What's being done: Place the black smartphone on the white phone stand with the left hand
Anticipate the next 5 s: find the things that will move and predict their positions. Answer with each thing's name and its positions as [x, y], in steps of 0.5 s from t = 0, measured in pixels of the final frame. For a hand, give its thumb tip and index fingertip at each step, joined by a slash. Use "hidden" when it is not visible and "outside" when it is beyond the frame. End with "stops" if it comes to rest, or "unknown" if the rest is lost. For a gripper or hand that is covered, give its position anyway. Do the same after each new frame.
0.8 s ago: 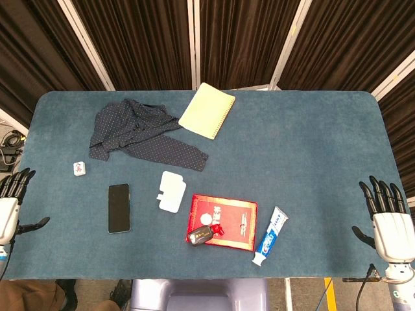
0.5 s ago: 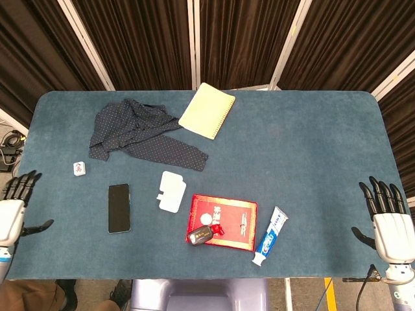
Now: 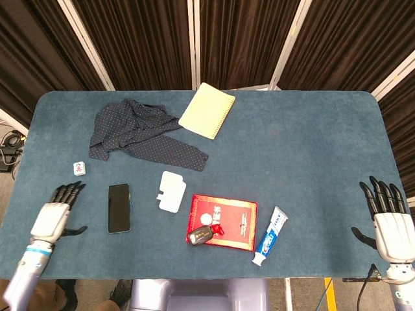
black smartphone: [119, 209] [119, 209] [126, 206] [128, 206] [128, 206] [128, 206] [128, 206] [127, 208] [124, 204] [139, 179] [160, 173]
left robot hand: [87, 227]/[85, 184] [106, 225]/[108, 185] [118, 224]/[121, 185] [117, 224]/[124, 184] [108, 226]/[130, 191] [112, 224]/[141, 195] [118, 222]/[148, 199] [121, 224]/[146, 204] [119, 220]/[142, 203] [133, 188]/[158, 199] [150, 184]/[175, 194]
right robot hand: [352, 227]/[361, 182] [353, 227]/[362, 181] [354, 226]/[363, 181] [354, 227]/[363, 181] [353, 226]/[361, 180] [354, 224]/[363, 179] [356, 224]/[365, 179] [356, 224]/[365, 179] [355, 225]/[365, 179] [357, 224]/[367, 179] [361, 223]/[373, 177]

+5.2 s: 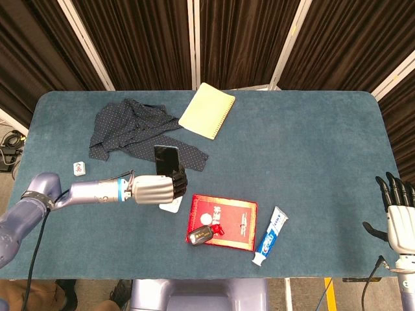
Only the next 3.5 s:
left robot hand: [156, 185]/[182, 192] [159, 188]/[185, 196] [158, 187]/[184, 196] [155, 189]/[180, 198] [154, 190]/[182, 200] [153, 193]/[193, 200] [154, 182]/[187, 166] [122, 193]/[128, 149]

